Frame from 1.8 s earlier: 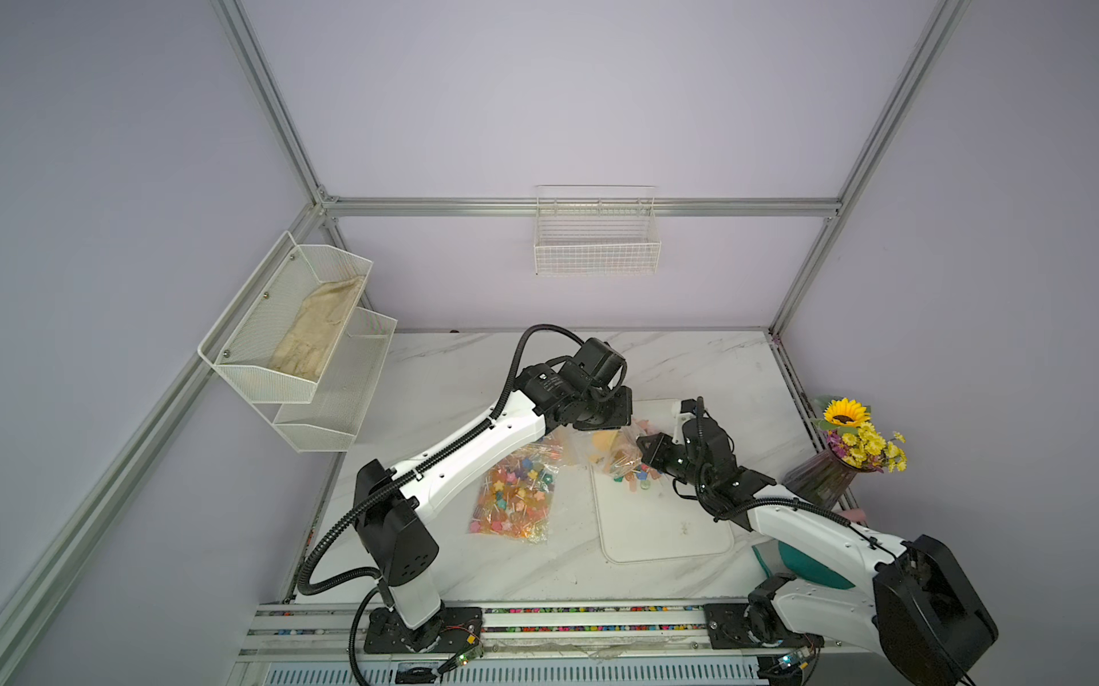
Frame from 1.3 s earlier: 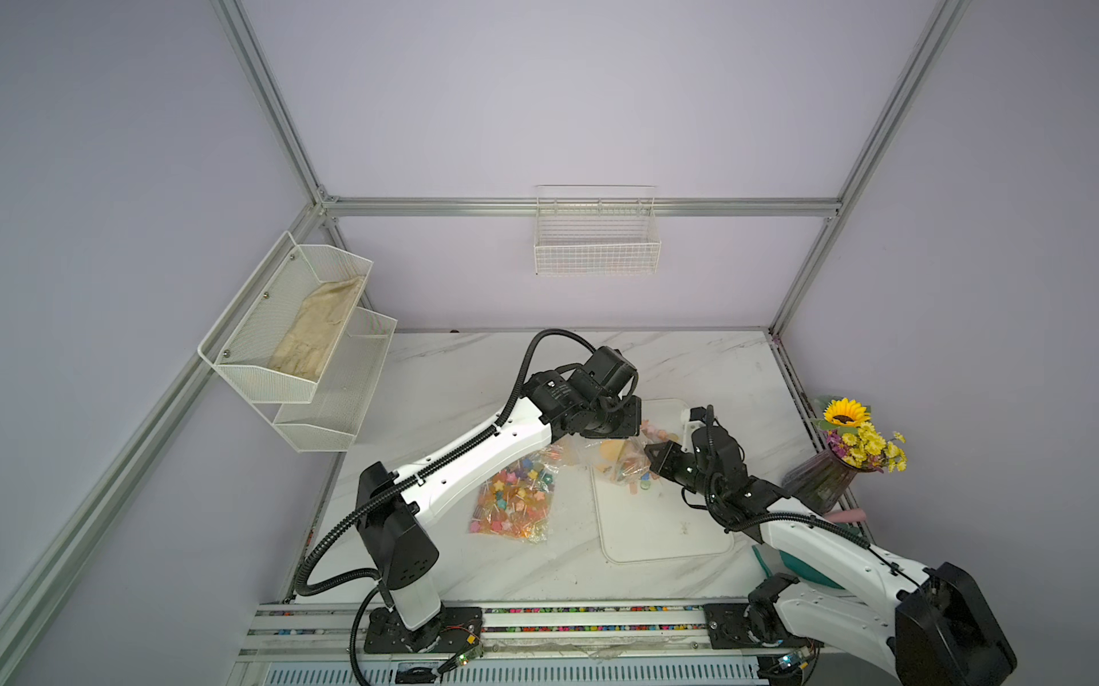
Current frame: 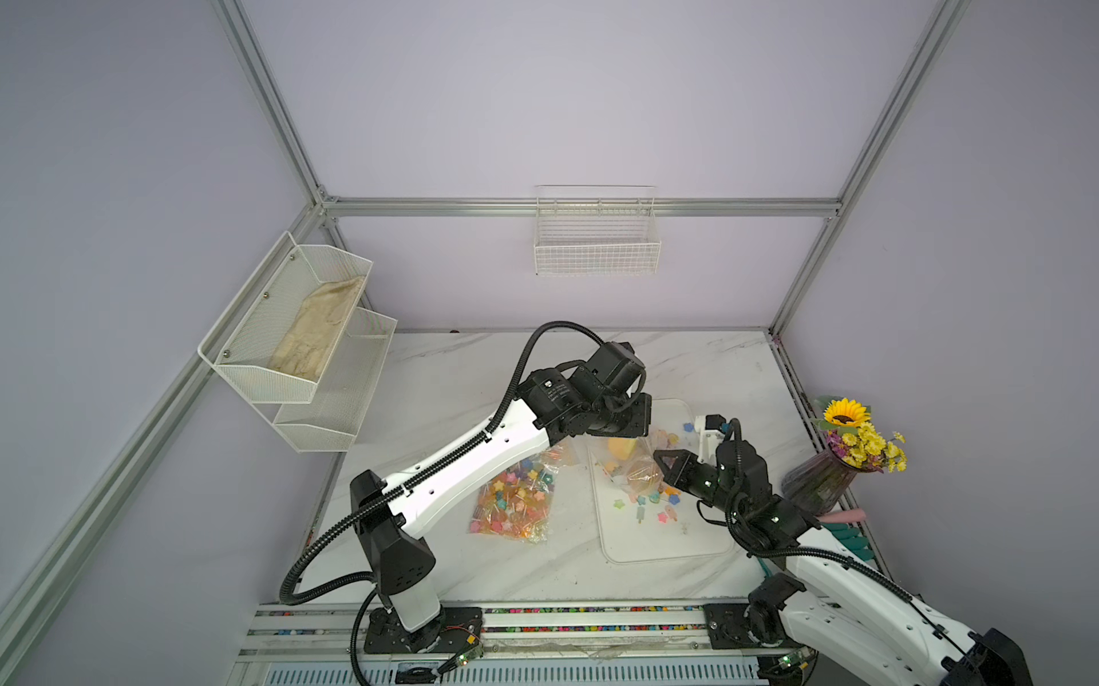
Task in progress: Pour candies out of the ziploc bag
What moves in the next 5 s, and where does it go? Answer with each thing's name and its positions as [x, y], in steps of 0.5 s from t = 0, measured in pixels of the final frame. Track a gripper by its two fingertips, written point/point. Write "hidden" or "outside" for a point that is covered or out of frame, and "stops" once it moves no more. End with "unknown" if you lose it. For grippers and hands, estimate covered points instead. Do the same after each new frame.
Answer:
ziploc bag with yellow print: [634, 461] [632, 453] [639, 451] [649, 451] [643, 440] [627, 418] [611, 396] [607, 392] [610, 399] stops
robot's left gripper: [644, 420]/[645, 420] [641, 403]/[642, 404] [646, 408]/[647, 408] [644, 435]/[644, 435] [643, 423]/[643, 424] [636, 412]/[636, 412] [625, 401]/[625, 402] [627, 402]/[627, 403] [632, 410]/[632, 411] stops
robot's right gripper: [656, 454]/[657, 454] [661, 465]/[669, 469] [677, 423]/[698, 438] [679, 389]/[704, 407] [666, 387]/[694, 403] [673, 370]/[695, 386] [653, 362]/[667, 386] [639, 370]/[650, 394] [635, 378]/[645, 400] [632, 395]/[641, 411] [636, 402]/[637, 405]

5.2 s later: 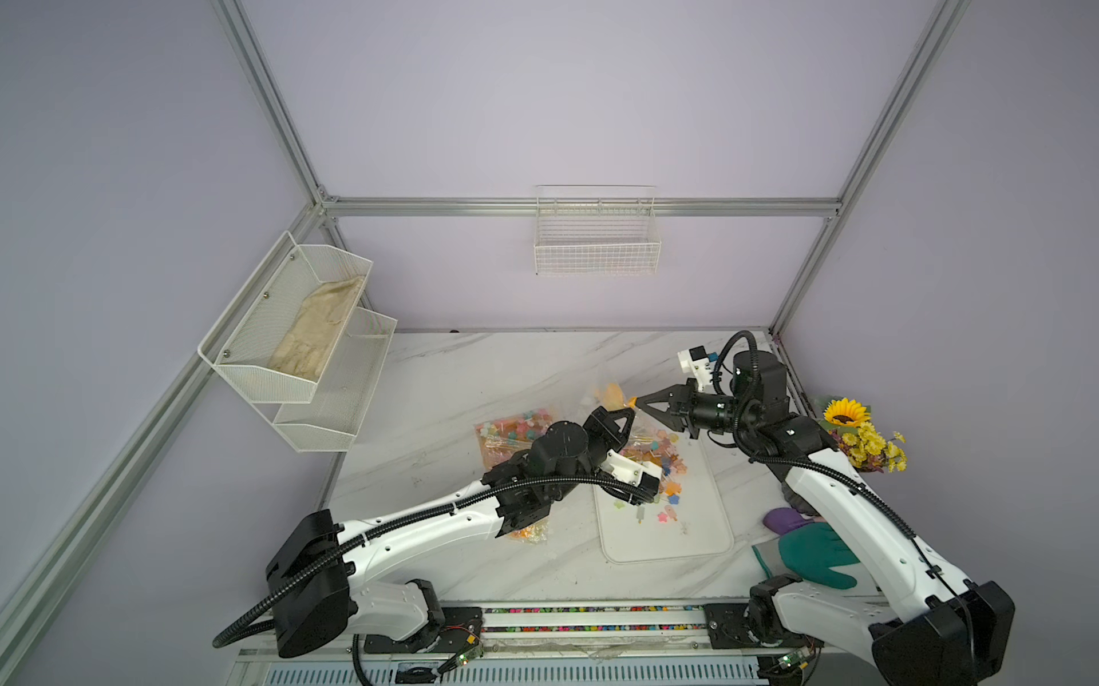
ziploc bag with yellow print: [613, 406] [627, 395] [632, 370] [635, 329] [608, 345] [598, 355] stops
robot's left gripper: [634, 411]/[634, 412] [626, 386]/[622, 414] [540, 347]/[583, 382] [495, 374]/[545, 390] [478, 384]/[529, 389] [476, 380]/[526, 382] [469, 433]/[513, 419] [494, 460]/[518, 435] [510, 459]/[525, 435] [510, 456]/[521, 437] [507, 460]/[518, 443]
robot's right gripper: [636, 403]/[637, 404] [640, 383]/[641, 384] [641, 357]/[642, 358] [647, 319]/[648, 320] [599, 361]/[600, 361] [570, 369]/[590, 372] [587, 343]/[612, 348] [584, 408]/[612, 408] [597, 425]/[625, 425] stops

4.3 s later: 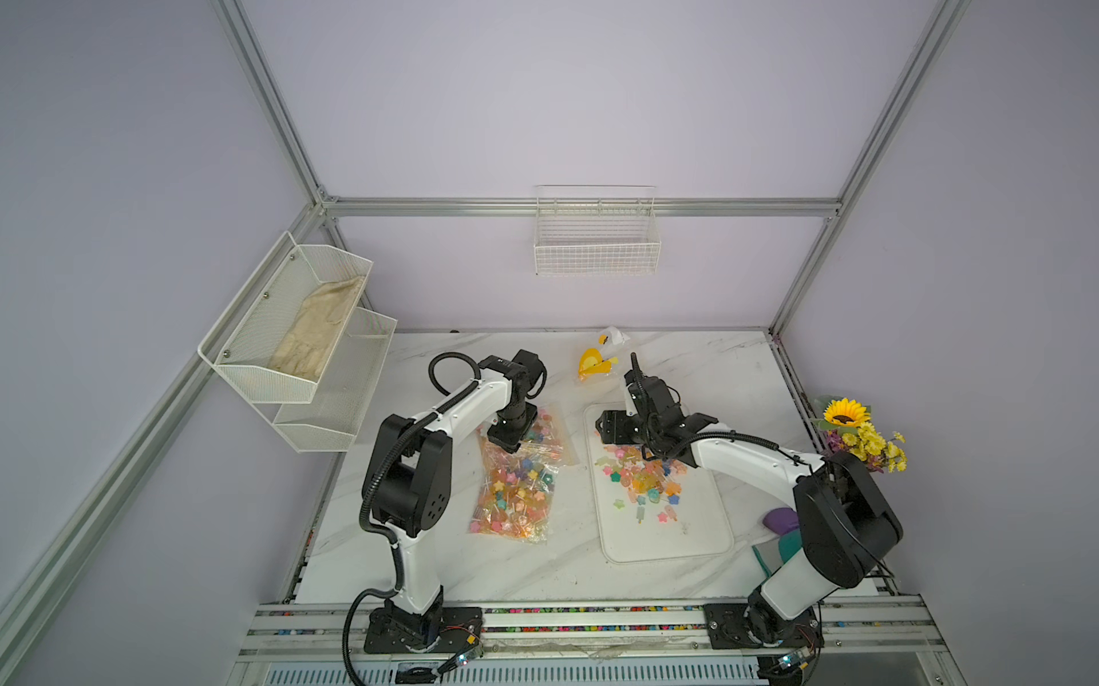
clear ziploc bag of candies: [517, 492] [517, 492] [517, 492] [517, 492] [517, 492] [517, 492] [521, 492] [531, 498] [537, 511] stops
robot's left gripper: [512, 452]/[523, 433] [507, 461]/[518, 443] [508, 456]/[519, 438] [512, 457]/[519, 445] [517, 451]/[517, 451] [519, 445]/[520, 445] [528, 445]/[528, 445] [559, 454]/[559, 453] [576, 486]/[576, 486] [567, 492]/[586, 489] [562, 493]/[579, 492]
robot's right gripper: [596, 424]/[625, 424] [596, 424]/[625, 423] [596, 424]/[625, 423] [596, 424]/[625, 423] [596, 424]/[624, 423] [594, 426]/[623, 425] [594, 433]/[623, 431] [598, 433]/[629, 432] [603, 429]/[635, 429] [602, 429]/[636, 430] [613, 432]/[647, 436]

